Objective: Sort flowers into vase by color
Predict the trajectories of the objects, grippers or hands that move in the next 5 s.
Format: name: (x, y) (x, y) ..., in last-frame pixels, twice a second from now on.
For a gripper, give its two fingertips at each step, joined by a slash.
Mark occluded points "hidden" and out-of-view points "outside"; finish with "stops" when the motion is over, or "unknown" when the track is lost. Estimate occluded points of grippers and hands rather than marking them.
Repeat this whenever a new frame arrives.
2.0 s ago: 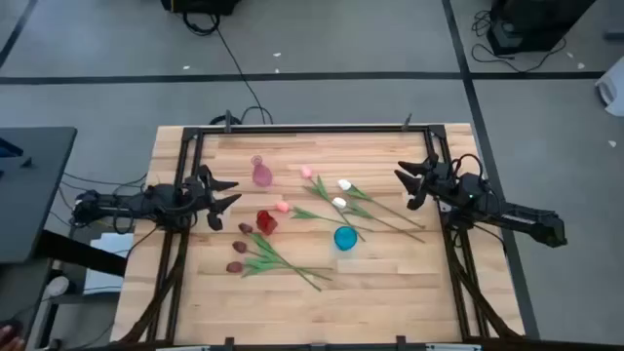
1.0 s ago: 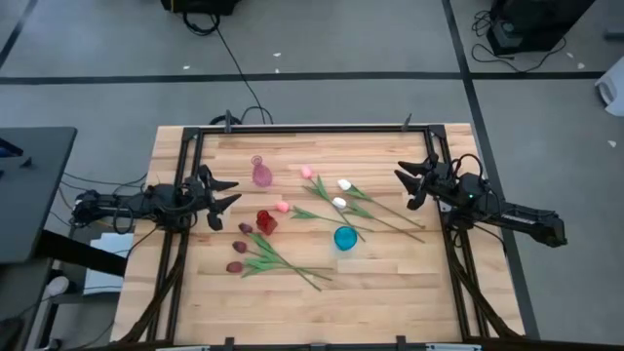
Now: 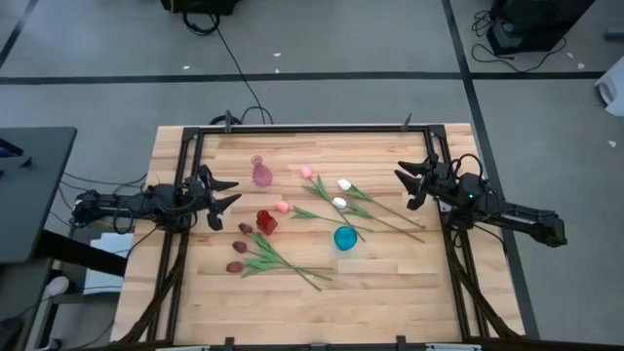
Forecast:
white tulip: (375, 202) (375, 202) (375, 202) (375, 202) (375, 202) (375, 202) (375, 202) (375, 202) (375, 199) (347, 183) (337, 187)
robot's left gripper: (238, 184)/(241, 195) (238, 184)/(241, 195) (231, 175)/(233, 186) (222, 168)/(224, 179) (213, 156)/(217, 166) (226, 163)/(229, 172) (242, 162)/(247, 171) (242, 162)/(248, 171) stops
robot's right gripper: (395, 170)/(398, 162) (395, 170)/(398, 162) (404, 163)/(404, 157) (400, 168)/(400, 162) (387, 179)/(389, 174) (381, 194)/(386, 188) (376, 203)/(379, 195) (373, 205)/(375, 198) (371, 196)/(371, 196) (344, 182)/(344, 182) (333, 194)/(333, 193)

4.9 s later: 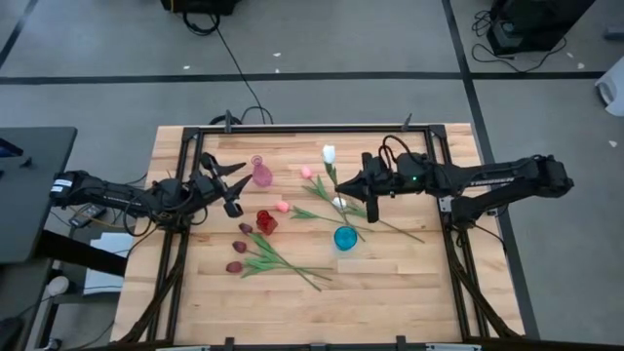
white tulip: (336, 185) (338, 194) (345, 202) (358, 206) stops
white tulip: (374, 218) (374, 218) (374, 218) (374, 218) (374, 218) (374, 218) (374, 218) (374, 216) (381, 190) (386, 198) (381, 214)
robot's right gripper: (335, 190)/(335, 190) (330, 201)/(330, 201) (348, 209)/(348, 209) (353, 223)/(352, 216) (365, 235)/(365, 221) (379, 223)/(382, 210) (374, 221)/(376, 214) (373, 216)/(373, 215) (381, 190)/(381, 190) (386, 199)/(386, 199) (373, 219)/(373, 219)

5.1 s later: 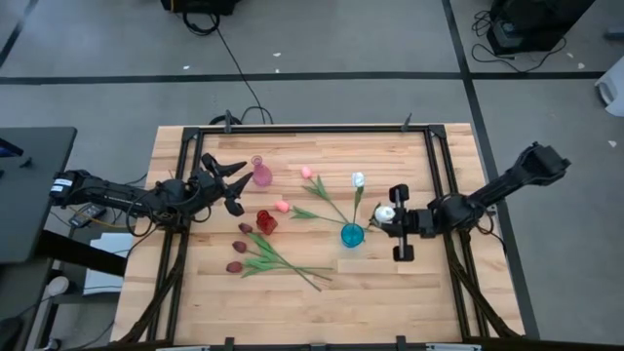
white tulip: (379, 217) (367, 220) (361, 220) (360, 215) (363, 208) stops
robot's left gripper: (247, 163)/(253, 173) (247, 163)/(253, 173) (247, 163)/(253, 173) (248, 163)/(253, 173) (248, 163)/(253, 173) (269, 172)/(274, 182) (283, 211)/(282, 224) (280, 262)/(279, 273) (281, 275)/(288, 279) (276, 269)/(282, 278) (273, 271)/(276, 282)
robot's right gripper: (370, 222)/(370, 222) (357, 224)/(357, 223) (352, 220)/(352, 217) (354, 228)/(355, 216) (369, 225)/(370, 214) (383, 209)/(387, 202) (383, 198)/(387, 192) (380, 196)/(385, 190) (378, 190)/(382, 182) (374, 194)/(377, 186) (370, 200)/(373, 191)

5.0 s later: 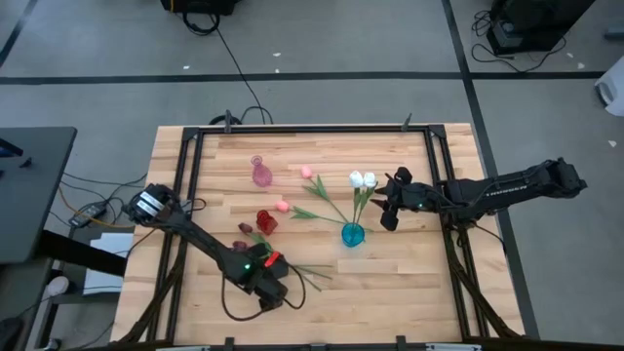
dark purple tulip: (276, 266) (276, 266) (278, 262) (284, 253) (291, 244) (294, 241) (294, 239) (307, 228) (307, 218) (305, 203) (303, 199)
robot's left gripper: (273, 271)/(276, 282) (270, 259)/(272, 270) (271, 264)/(271, 267) (272, 259)/(272, 261) (284, 239)/(283, 241) (293, 236)/(293, 238) (295, 236)/(295, 237) (308, 233)/(308, 243) (319, 254)/(319, 263) (326, 231)/(329, 240) (327, 211)/(329, 220)
robot's right gripper: (370, 200)/(373, 191) (371, 207)/(374, 199) (374, 226)/(375, 217) (378, 248)/(375, 238) (357, 251)/(356, 239) (349, 249)/(349, 238) (351, 244)/(351, 243) (355, 233)/(355, 232) (359, 219)/(359, 218) stops

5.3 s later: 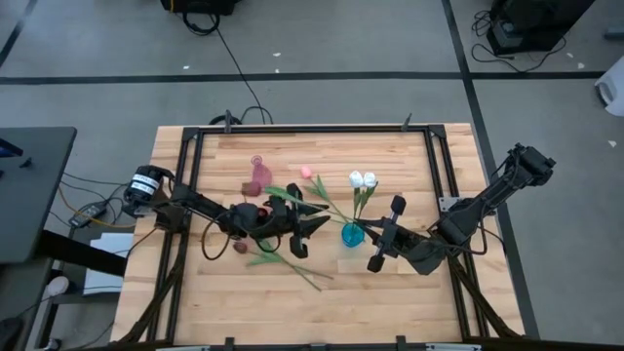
dark purple tulip: (301, 203) (303, 200) (301, 204) (283, 194) (245, 169) (226, 151) (231, 146) (240, 144) stops
robot's left gripper: (328, 206)/(330, 216) (324, 201)/(325, 211) (320, 203)/(320, 206) (311, 196)/(311, 197) (262, 170)/(263, 170) (242, 150)/(242, 151) (240, 150)/(240, 151) (247, 151)/(250, 154) (237, 156)/(243, 164) (249, 198)/(252, 208) (265, 238)/(268, 249)
robot's right gripper: (355, 222)/(355, 220) (357, 222)/(358, 220) (356, 222)/(357, 221) (358, 234)/(361, 222) (372, 246)/(373, 232) stops

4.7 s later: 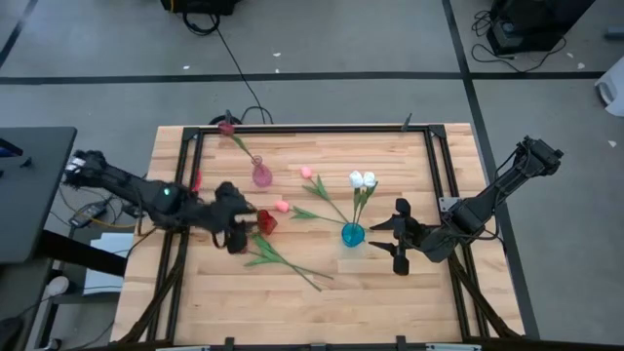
dark purple tulip: (279, 262) (279, 262) (279, 262) (279, 261) (281, 260) (284, 258) (286, 256) (293, 250) (299, 240) (300, 230) (302, 220)
robot's left gripper: (256, 213)/(259, 223) (274, 255)/(275, 267) (287, 262)/(289, 274) (281, 259)/(282, 267) (282, 258)/(283, 264) (283, 256)/(282, 261) (283, 257)/(283, 258) (294, 249)/(294, 249) (299, 240)/(299, 241) (301, 241)/(301, 243) (313, 265)/(313, 272)
robot's right gripper: (369, 243)/(370, 229) (369, 243)/(370, 229) (361, 246)/(361, 233) (358, 251)/(357, 237) (357, 253)/(356, 239) (357, 253)/(356, 239) (357, 253)/(356, 239) (349, 259)/(348, 245) (346, 255)/(346, 245) (346, 249)/(346, 248) (347, 232)/(347, 232)

